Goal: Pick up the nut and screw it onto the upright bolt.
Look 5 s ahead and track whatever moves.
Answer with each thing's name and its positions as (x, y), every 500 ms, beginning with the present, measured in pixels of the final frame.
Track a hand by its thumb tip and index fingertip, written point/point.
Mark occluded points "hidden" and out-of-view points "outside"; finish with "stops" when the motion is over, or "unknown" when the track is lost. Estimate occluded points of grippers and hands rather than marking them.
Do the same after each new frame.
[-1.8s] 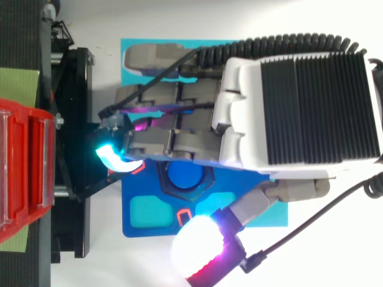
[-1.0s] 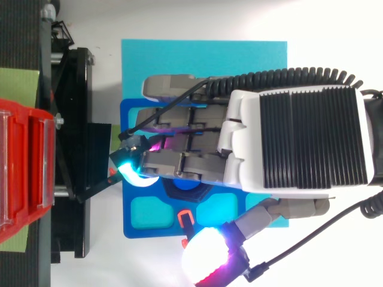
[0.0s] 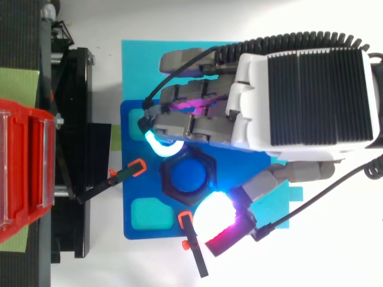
five-fingered robot hand: (206, 228)/(162, 147) (213, 207)/(184, 133) (202, 207)/(176, 121) (194, 227)/(149, 135) (185, 246)/(123, 150) (185, 252)/(124, 157) (190, 247)/(143, 159) (191, 240)/(150, 153) (195, 227)/(160, 145) (197, 215)/(170, 137) (203, 194)/(190, 127)

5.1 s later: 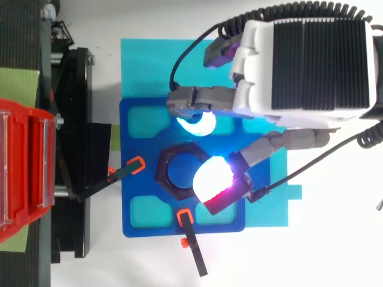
five-fingered robot hand: (205, 189)/(195, 125) (213, 168)/(207, 104) (200, 153)/(154, 64) (198, 175)/(151, 87) (196, 197)/(148, 111) (194, 219)/(145, 134) (191, 237)/(142, 150) (192, 243)/(144, 155) (194, 239)/(149, 152) (198, 217)/(164, 139) (203, 191)/(181, 124)

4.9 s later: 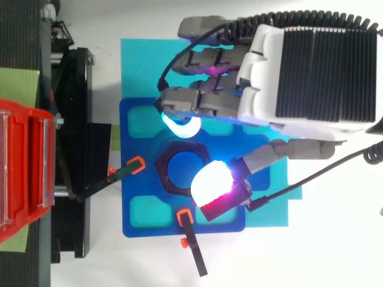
five-fingered robot hand: (203, 193)/(180, 127) (203, 184)/(186, 115) (199, 190)/(170, 98) (182, 230)/(143, 138) (173, 254)/(129, 163) (177, 250)/(135, 162) (180, 240)/(143, 155) (179, 226)/(143, 141) (176, 209)/(136, 123) (173, 193)/(129, 104) (167, 213)/(123, 123)

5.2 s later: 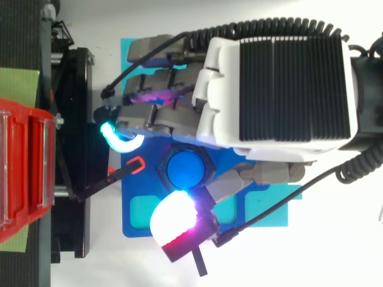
five-fingered robot hand: (165, 231)/(121, 141) (171, 248)/(128, 162) (174, 236)/(139, 157) (177, 223)/(153, 146) (185, 202)/(168, 134) (192, 181)/(183, 121) (192, 164)/(170, 96) (173, 190)/(117, 102) (173, 230)/(111, 155) (178, 237)/(124, 166) (184, 232)/(140, 165)

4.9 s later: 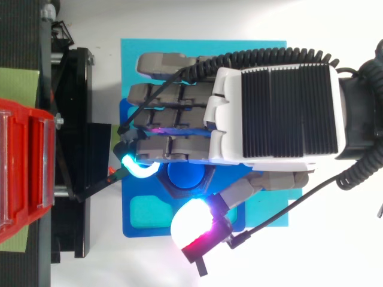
five-fingered robot hand: (184, 235)/(138, 167) (186, 222)/(147, 155) (192, 192)/(176, 132) (197, 170)/(184, 110) (186, 185)/(147, 105) (179, 223)/(131, 135) (177, 261)/(129, 170) (179, 256)/(134, 168) (188, 230)/(151, 148) (191, 216)/(163, 139) (192, 204)/(174, 132)

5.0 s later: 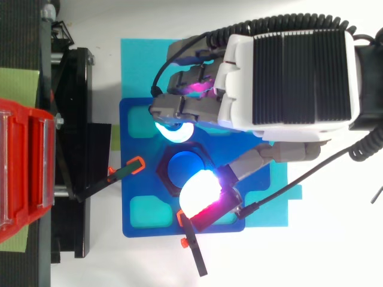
five-fingered robot hand: (192, 204)/(174, 132) (186, 214)/(139, 129) (175, 251)/(122, 158) (179, 257)/(131, 169) (181, 249)/(138, 164) (183, 237)/(145, 156) (189, 219)/(161, 143) (194, 204)/(178, 134) (193, 196)/(159, 122) (184, 208)/(118, 126) (175, 239)/(105, 157)

